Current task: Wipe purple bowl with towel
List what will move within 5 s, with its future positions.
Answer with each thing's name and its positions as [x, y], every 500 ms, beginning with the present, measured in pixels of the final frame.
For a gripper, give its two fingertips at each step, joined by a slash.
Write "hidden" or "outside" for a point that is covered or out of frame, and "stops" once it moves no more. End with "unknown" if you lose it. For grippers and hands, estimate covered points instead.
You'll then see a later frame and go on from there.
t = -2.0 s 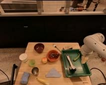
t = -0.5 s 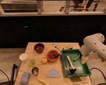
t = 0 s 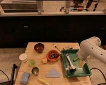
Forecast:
robot's right gripper: [80, 67]/[77, 54] [78, 70]/[74, 56] [76, 72]/[72, 59] [73, 75]/[69, 62] [70, 78]/[66, 64] [67, 81]/[64, 66] [64, 83]/[61, 68] [61, 84]/[59, 69] [58, 84]/[56, 70] [57, 84]/[54, 70] [56, 84]/[54, 70]

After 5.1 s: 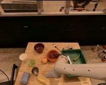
robot's right gripper: [56, 84]/[53, 70] [56, 84]/[54, 70] [57, 84]/[54, 70] [57, 84]/[54, 70] [57, 84]/[54, 70] [57, 84]/[54, 70] [56, 82]/[53, 68] [55, 79]/[53, 67] [55, 78]/[52, 66] [55, 79]/[53, 66] [55, 79]/[53, 67]

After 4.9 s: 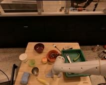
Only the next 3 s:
grey-blue folded towel: [53, 74] [53, 73] [53, 73] [52, 73] [52, 72] [52, 72] [51, 71]
robot's right gripper: [55, 79]/[53, 67] [54, 76]/[53, 70] [54, 73]/[54, 72] [54, 72]/[54, 71] [54, 72]/[53, 71] [53, 71]/[53, 70] [53, 70]/[53, 69]

